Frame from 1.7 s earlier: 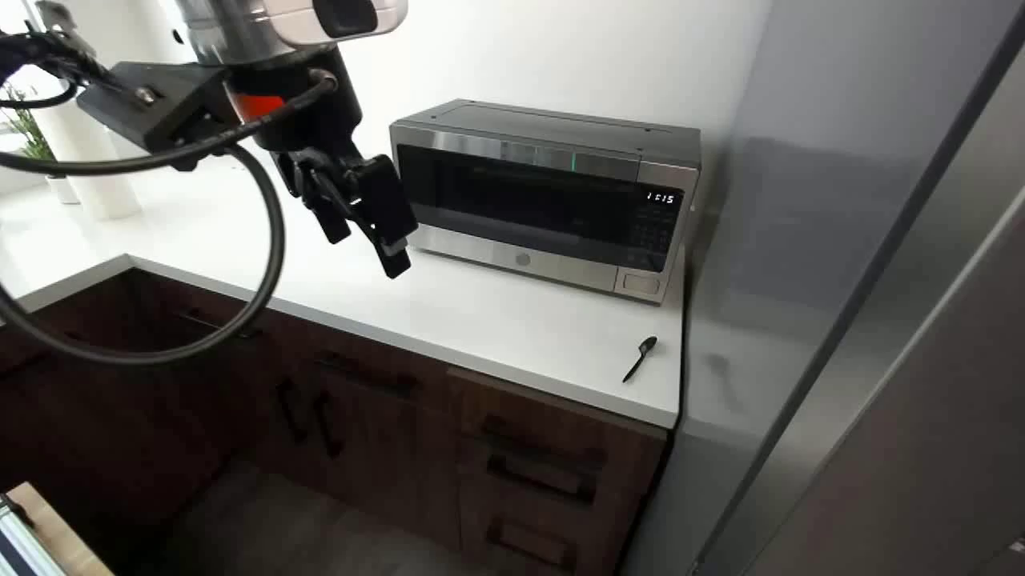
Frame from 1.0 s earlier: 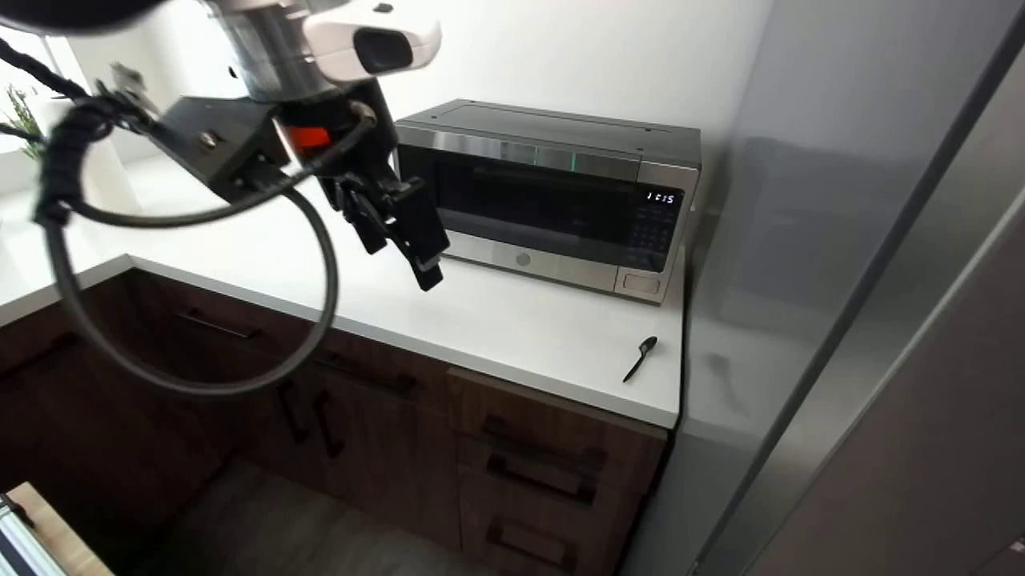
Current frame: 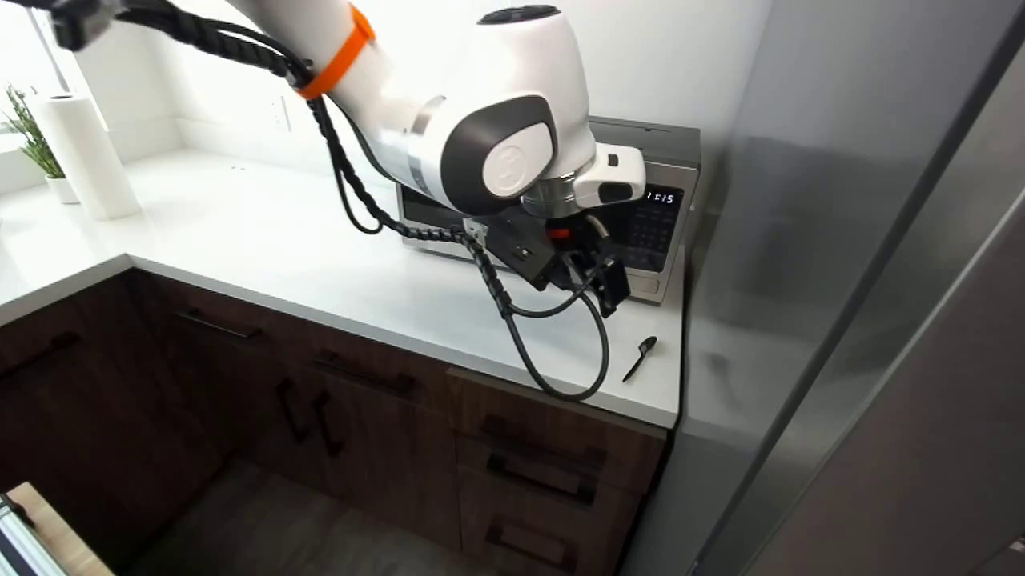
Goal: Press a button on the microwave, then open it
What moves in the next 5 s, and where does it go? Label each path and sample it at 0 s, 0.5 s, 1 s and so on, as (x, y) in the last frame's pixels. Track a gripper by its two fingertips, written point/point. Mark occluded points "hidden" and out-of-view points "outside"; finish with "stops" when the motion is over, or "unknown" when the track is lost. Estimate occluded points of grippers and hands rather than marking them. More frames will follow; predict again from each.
gripper: (606, 313)/(564, 283) (634, 303)/(594, 276) (636, 302)/(596, 276) (635, 303)/(597, 275) (645, 302)/(606, 274) (647, 301)/(608, 273) (649, 305)/(605, 283) (673, 312)/(623, 296) (671, 305)/(623, 290) (666, 299)/(635, 288) (649, 291)/(645, 290)

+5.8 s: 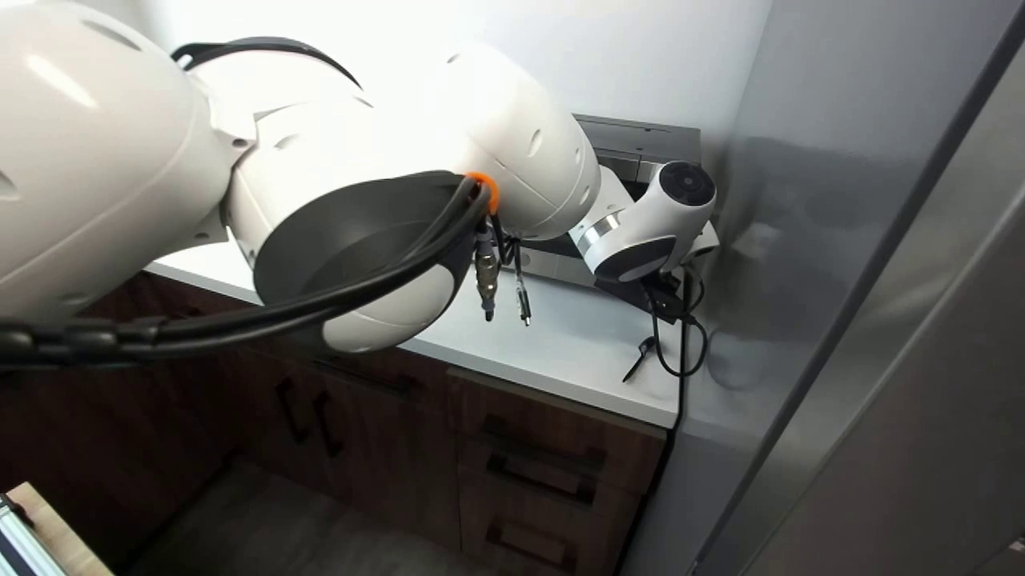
gripper: (637, 293)/(637, 293) (640, 288)/(640, 288) (641, 288)/(640, 287) (635, 289)/(634, 289) (635, 289)/(635, 289) (643, 298)/(642, 298) (638, 302)/(638, 302) (629, 308)/(628, 308) (629, 334)/(606, 323) (625, 325)/(579, 307) (632, 287)/(582, 274)

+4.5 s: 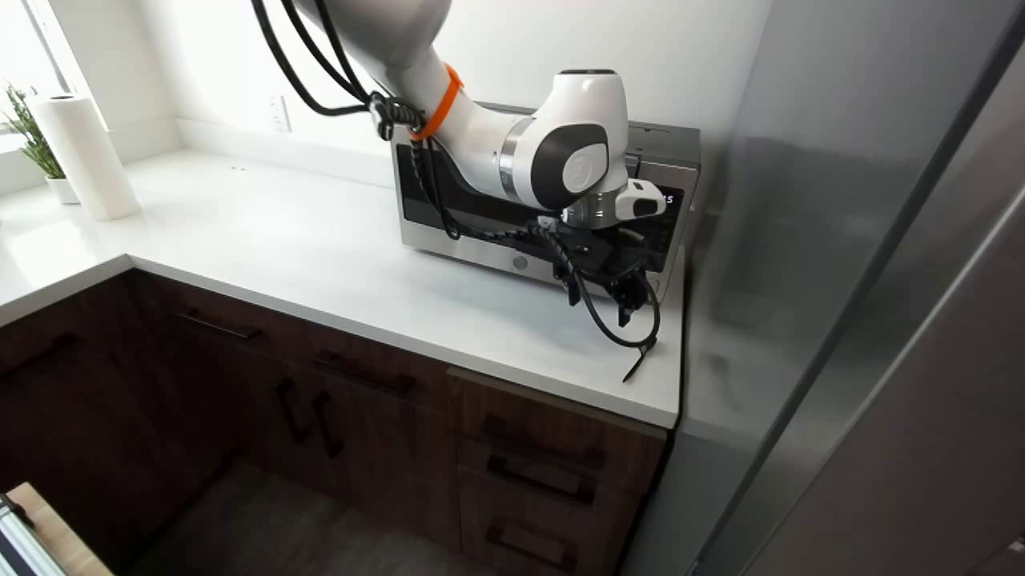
gripper: (624, 324)/(578, 306) (633, 284)/(583, 271) (648, 218)/(595, 207) (670, 158)/(618, 138) (659, 152)/(612, 126) (621, 107)/(589, 67) (621, 123)/(601, 73) (643, 175)/(628, 120) (651, 187)/(635, 136) (658, 185)/(638, 138) (657, 188)/(634, 146)

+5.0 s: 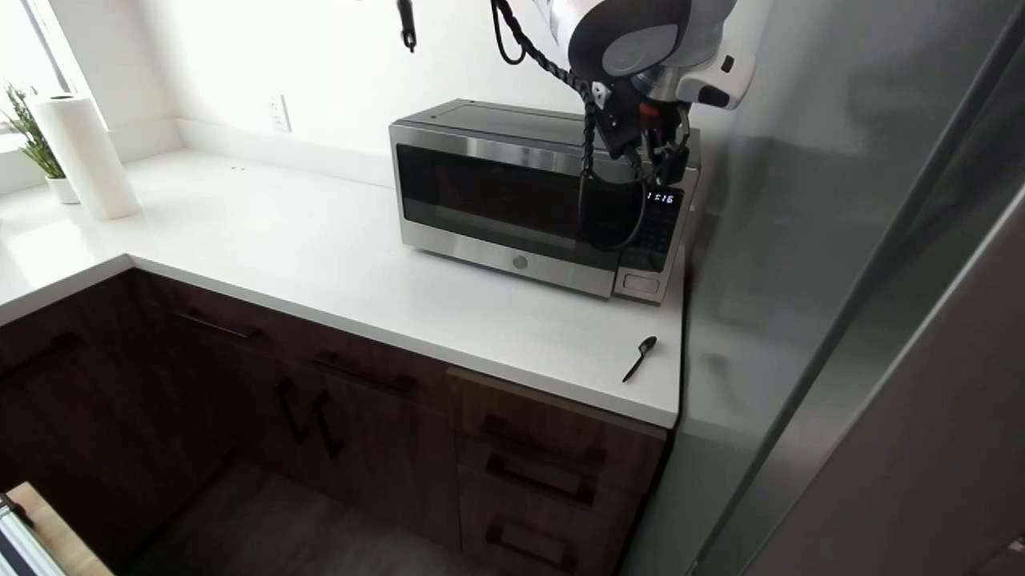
gripper: (657, 188)/(634, 146) (652, 189)/(627, 151) (643, 199)/(618, 163) (640, 201)/(618, 165) (629, 207)/(607, 171) (614, 225)/(593, 188) (627, 189)/(600, 154) (660, 185)/(630, 150) (683, 185)/(652, 150) (675, 179)/(642, 145) (666, 193)/(633, 160)

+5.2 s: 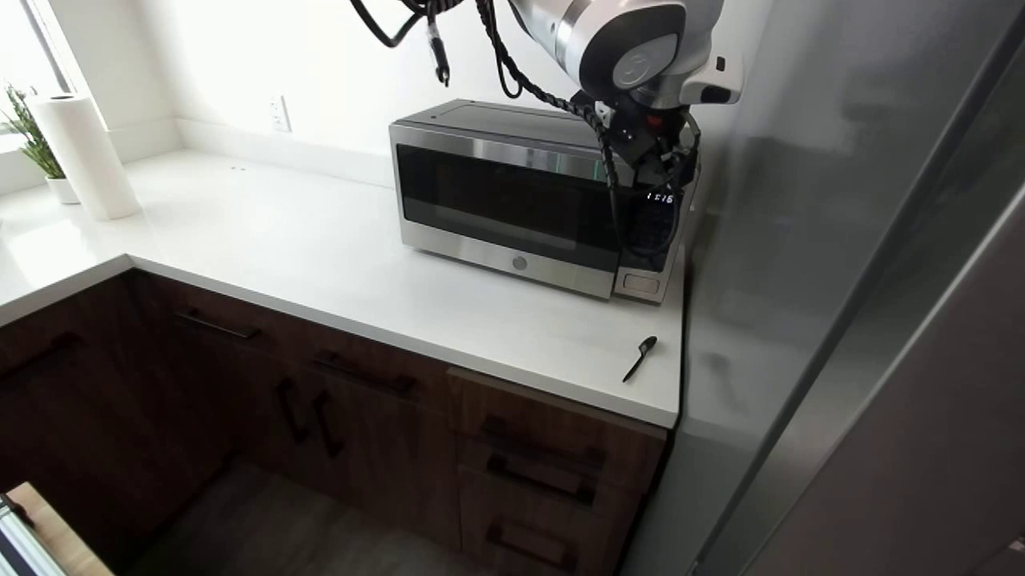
microwave door: (506, 208) (506, 208) (506, 208) (506, 208) (504, 211) (501, 215) (497, 219) (491, 223) (479, 230) (461, 237) (437, 244)
gripper: (667, 194)/(633, 161) (675, 187)/(639, 155) (672, 184)/(637, 153) (670, 189)/(635, 158) (659, 198)/(625, 167) (643, 210)/(607, 182) (629, 201)/(592, 176) (607, 204)/(570, 178) (590, 212)/(553, 184) (561, 216)/(528, 184) (550, 215)/(518, 181)

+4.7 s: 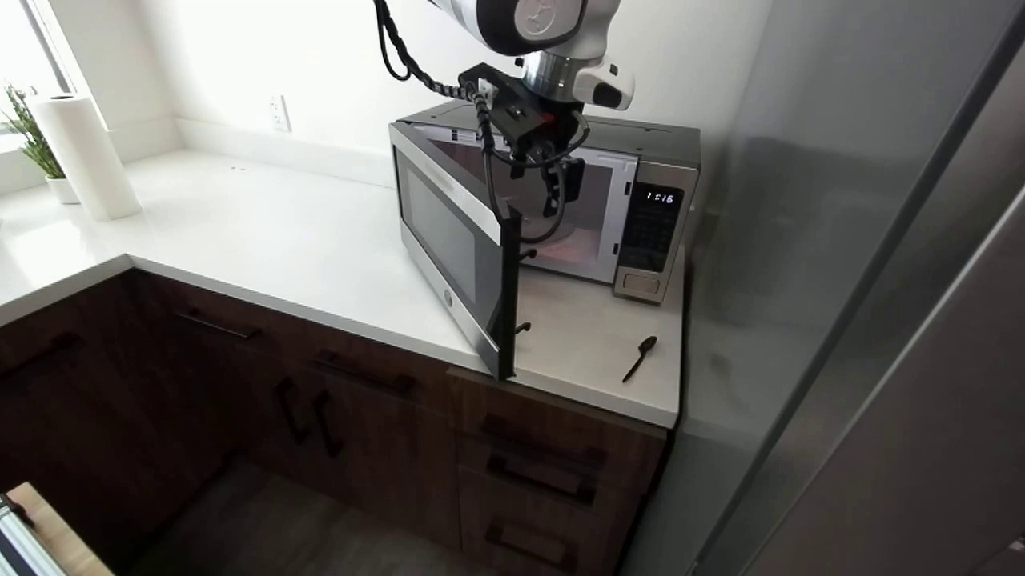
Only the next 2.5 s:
microwave door: (452, 240) (423, 247) (383, 251) (333, 251) (293, 245) (267, 238)
gripper: (551, 217)/(519, 183) (572, 207)/(536, 177) (599, 181)/(552, 160) (579, 157)/(531, 131) (565, 166)/(516, 137) (565, 165)/(516, 137)

